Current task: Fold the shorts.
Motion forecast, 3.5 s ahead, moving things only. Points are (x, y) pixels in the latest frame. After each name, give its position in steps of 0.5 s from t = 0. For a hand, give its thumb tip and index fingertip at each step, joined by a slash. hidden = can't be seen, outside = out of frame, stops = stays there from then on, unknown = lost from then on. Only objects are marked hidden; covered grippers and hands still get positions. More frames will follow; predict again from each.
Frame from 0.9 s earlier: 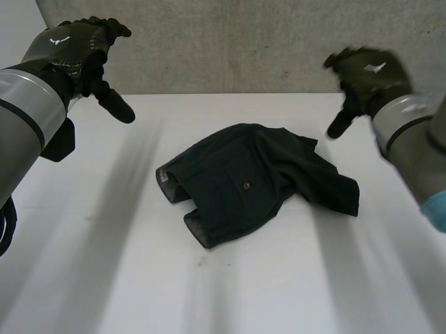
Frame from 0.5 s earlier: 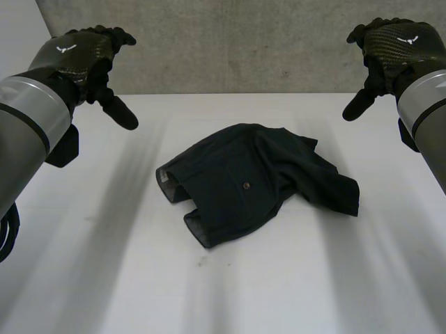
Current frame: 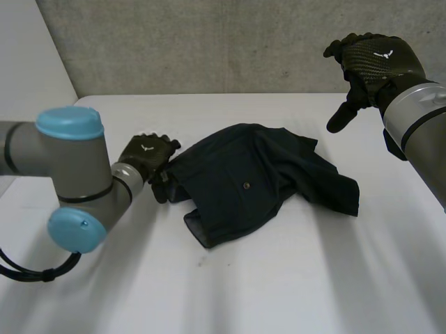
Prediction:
dark shorts: (251, 180) (254, 181) (244, 190) (238, 194) (236, 193) (234, 192) (240, 143) (248, 83)
left gloved robot hand: (162, 200)/(179, 146) (169, 186)/(171, 167) (240, 200)/(263, 159) (260, 204)/(291, 156) (203, 193)/(222, 161) (147, 182)/(153, 166) outside outside
right gloved robot hand: (330, 129)/(325, 54) (325, 144)/(316, 74) (328, 141)/(320, 71) (315, 149)/(308, 86) (277, 174)/(271, 131) (239, 198)/(234, 175) outside outside

